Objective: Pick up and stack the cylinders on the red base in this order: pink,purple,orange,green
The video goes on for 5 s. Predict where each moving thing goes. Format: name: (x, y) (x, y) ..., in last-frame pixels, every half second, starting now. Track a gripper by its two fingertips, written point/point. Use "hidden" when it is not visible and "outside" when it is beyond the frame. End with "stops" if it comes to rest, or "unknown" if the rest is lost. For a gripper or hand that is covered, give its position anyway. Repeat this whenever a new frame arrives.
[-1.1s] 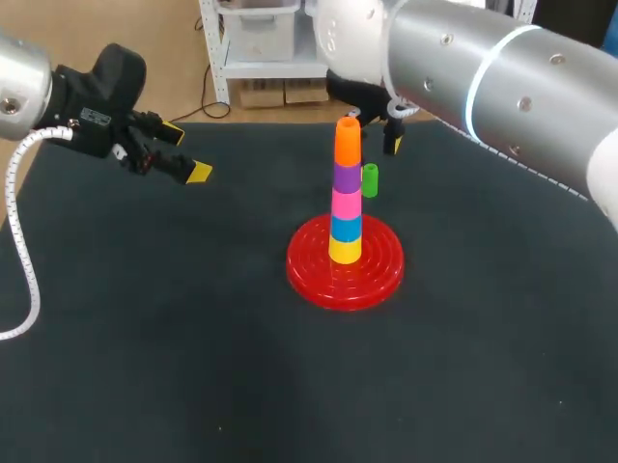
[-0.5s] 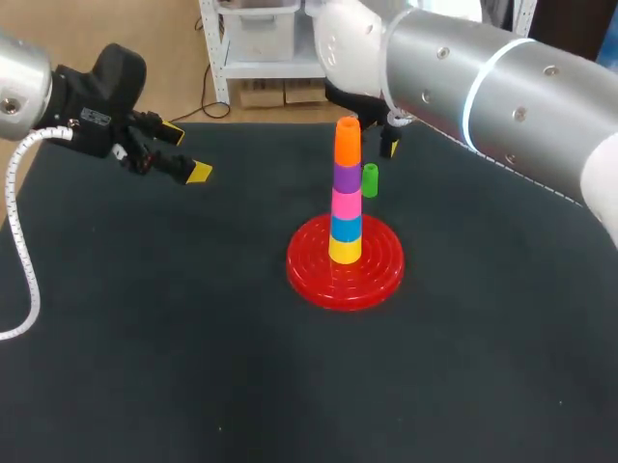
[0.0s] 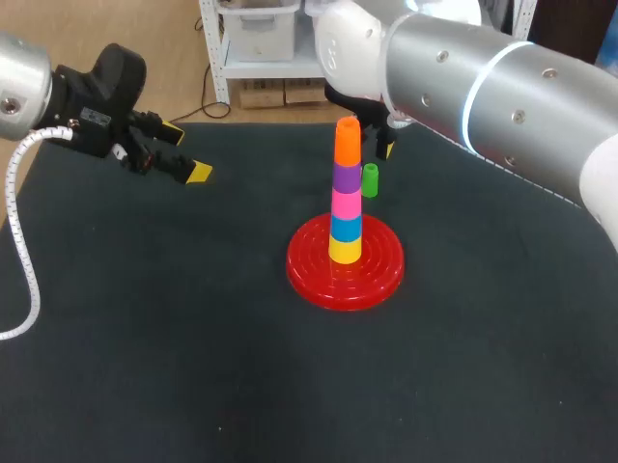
green cylinder: (370, 180) (370, 180) (374, 175) (387, 140) (369, 81) (353, 85) (352, 96) (347, 100) (348, 105) (346, 105) (342, 100)
robot's right gripper: (358, 177)/(382, 158) (360, 176)/(380, 160) (366, 169)/(374, 163) (378, 137)/(385, 129) (357, 47)/(365, 37) (339, 84)/(346, 73) (339, 90)/(345, 78) (335, 95)/(342, 83) (342, 98)/(348, 87) (335, 99)/(341, 88) (329, 92)/(335, 81)

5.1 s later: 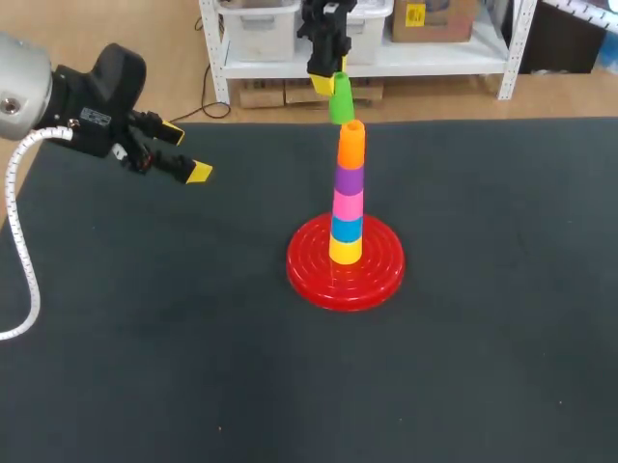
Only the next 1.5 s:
green cylinder: (341, 98) (348, 100) (353, 101) (353, 107)
robot's right gripper: (328, 90)/(334, 80) (335, 91)/(341, 81) (339, 92)/(345, 81) (341, 100)/(348, 89)

